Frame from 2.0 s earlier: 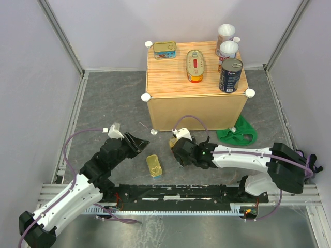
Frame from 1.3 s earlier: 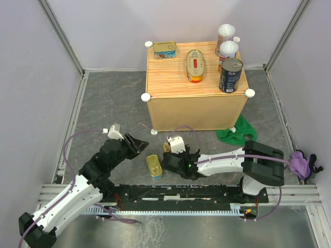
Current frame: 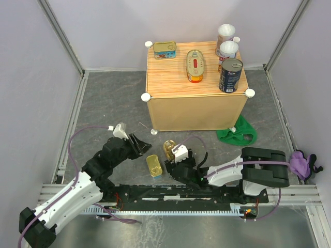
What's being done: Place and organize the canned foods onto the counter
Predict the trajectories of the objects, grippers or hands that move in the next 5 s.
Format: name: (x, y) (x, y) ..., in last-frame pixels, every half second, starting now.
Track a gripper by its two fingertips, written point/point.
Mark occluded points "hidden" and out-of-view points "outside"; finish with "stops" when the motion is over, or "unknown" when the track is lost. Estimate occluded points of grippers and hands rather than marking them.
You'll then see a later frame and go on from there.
oval gold tin with orange-red label: (170, 150) (170, 150) (169, 155) (167, 158) (167, 146) (175, 123) (187, 93) (195, 65) (196, 59) stops
robot's left gripper: (146, 147)/(150, 145) (146, 147)/(151, 145) (146, 147)/(151, 146) (145, 145)/(150, 144) (144, 143)/(149, 142) (142, 139)/(147, 138) stops
robot's right gripper: (168, 163)/(182, 156) (168, 162)/(181, 156) (168, 166)/(179, 160) (165, 168)/(177, 161) (163, 159)/(178, 151) (169, 137)/(187, 130) (183, 101)/(203, 98) (185, 76)/(205, 74) (190, 63)/(208, 61) (189, 62)/(206, 60) (189, 63)/(205, 61)

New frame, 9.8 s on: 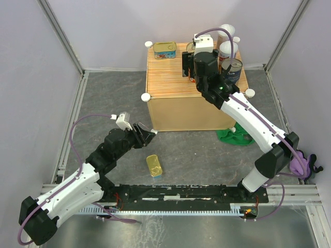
robot's left gripper: (149, 134)/(154, 133) (149, 134)/(154, 133) (148, 134)/(154, 133) (145, 136)/(151, 135) (142, 142)/(148, 141) (145, 149)/(151, 148) (142, 153)/(149, 151) (140, 156)/(147, 154) stops
robot's right gripper: (189, 63)/(207, 61) (189, 62)/(208, 60) (189, 57)/(209, 56) (183, 56)/(205, 52) (165, 100)/(186, 88) (163, 151)/(180, 138) (157, 170)/(171, 157) (148, 175)/(162, 163) (150, 175)/(163, 164) (153, 170)/(162, 163) (158, 172)/(166, 164)

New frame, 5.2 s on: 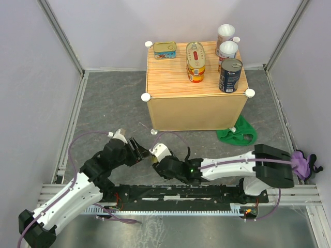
rectangular gold tin with blue label: (158, 164) (167, 161) (177, 160) (181, 163) (177, 165) (174, 163) (171, 160) (169, 157) (170, 157) (171, 155) (174, 139)
robot's left gripper: (144, 157)/(150, 153) (152, 148)/(156, 147) (162, 147)/(163, 149) (166, 148)/(163, 156) (169, 150)/(167, 159) (171, 152)/(167, 162) (171, 153)/(168, 163) (172, 153)/(169, 161) (173, 151)/(170, 159) (172, 150)/(169, 158) (172, 134)/(172, 144)
robot's right gripper: (160, 171)/(168, 162) (170, 172)/(177, 163) (180, 171)/(187, 161) (184, 174)/(190, 164) (179, 176)/(185, 166) (176, 174)/(181, 164) (172, 169)/(177, 160) (170, 166)/(174, 158) (171, 161)/(177, 150) (176, 152)/(184, 141) (190, 147)/(201, 135)

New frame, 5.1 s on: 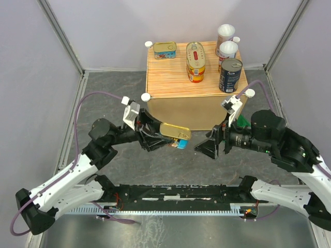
rectangular gold tin with blue label: (175, 135) (170, 104) (165, 84) (167, 77) (167, 74) stops
robot's left gripper: (174, 129)/(174, 138) (165, 94)/(167, 102) (161, 77)/(163, 85) (165, 71)/(167, 79) (166, 68)/(167, 75) (165, 66)/(167, 74) (164, 67)/(166, 74) (163, 63)/(167, 75) (162, 62)/(166, 73) (162, 63)/(166, 73) (162, 60)/(166, 70)
robot's right gripper: (194, 146)/(205, 135) (206, 145)/(219, 133) (208, 143)/(221, 130) (209, 140)/(223, 127) (209, 139)/(223, 125) (207, 137)/(221, 124) stops

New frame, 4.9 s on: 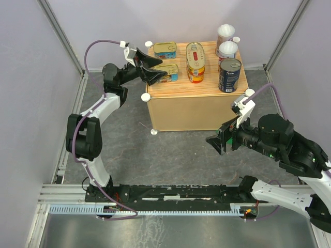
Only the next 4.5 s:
robot's left gripper: (162, 61)/(166, 71) (158, 54)/(164, 65) (153, 70)/(156, 76) (163, 86)/(164, 87) (161, 81)/(162, 82) (161, 79)/(162, 80) (152, 80)/(157, 84) (112, 75)/(126, 75) (100, 91)/(115, 86) (103, 104)/(118, 99)
robot's right gripper: (206, 138)/(221, 124) (207, 138)/(221, 124) (205, 136)/(219, 124) (201, 134)/(215, 123) (198, 131)/(212, 121) (197, 130)/(211, 119) (204, 119)/(222, 110) (257, 84)/(280, 88) (280, 93)/(300, 104) (276, 109)/(294, 121)

